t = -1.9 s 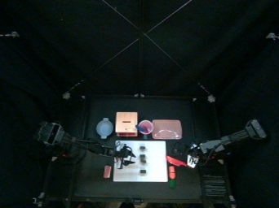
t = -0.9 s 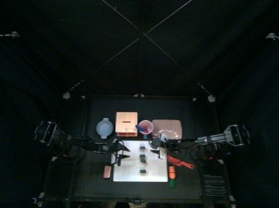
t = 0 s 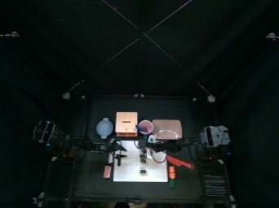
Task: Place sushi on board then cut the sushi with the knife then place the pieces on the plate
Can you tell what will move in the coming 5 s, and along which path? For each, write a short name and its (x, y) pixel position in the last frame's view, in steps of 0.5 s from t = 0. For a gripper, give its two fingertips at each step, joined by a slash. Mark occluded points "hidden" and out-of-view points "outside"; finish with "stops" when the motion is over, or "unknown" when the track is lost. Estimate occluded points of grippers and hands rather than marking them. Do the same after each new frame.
dark green sushi piece: (143, 148) hidden hidden (158, 130) stops
dark green sushi piece: (143, 156) (143, 156) (143, 156) (143, 156) (143, 156) (143, 156) (143, 156) (143, 156) (143, 156) hidden (163, 127)
robot's right gripper: (144, 152)/(145, 144) (145, 150)/(146, 144) (157, 139)/(159, 134) (161, 132)/(164, 128) (160, 134)/(165, 127) (153, 146)/(156, 137) (147, 159)/(148, 150) (146, 159)/(147, 150) (145, 159)/(146, 152) (152, 148)/(153, 143) (165, 133)/(167, 129)

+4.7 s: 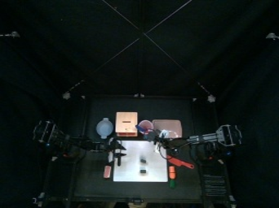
dark green sushi piece: (143, 161) (143, 161) (143, 161) (143, 161) (143, 161) (143, 161) (143, 161) (156, 145) (168, 130) (170, 133) (171, 133)
robot's right gripper: (157, 142)/(160, 137) (166, 130)/(169, 126) (167, 131)/(172, 126) (162, 135)/(167, 128) (149, 161)/(150, 152) (145, 166)/(146, 157) (145, 163)/(146, 157) (159, 145)/(162, 140) (169, 133)/(173, 130) (171, 136)/(176, 130) (157, 151)/(159, 143)

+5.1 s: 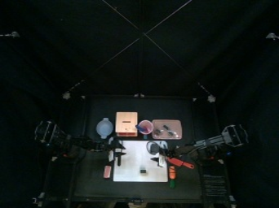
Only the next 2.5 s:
dark green sushi piece: (143, 172) (143, 172) (143, 172) hidden hidden (173, 125)
robot's right gripper: (154, 159)/(156, 150) (147, 175)/(147, 165) (144, 176)/(145, 167) (148, 167)/(149, 161) (160, 139)/(163, 135) (174, 126)/(178, 123)

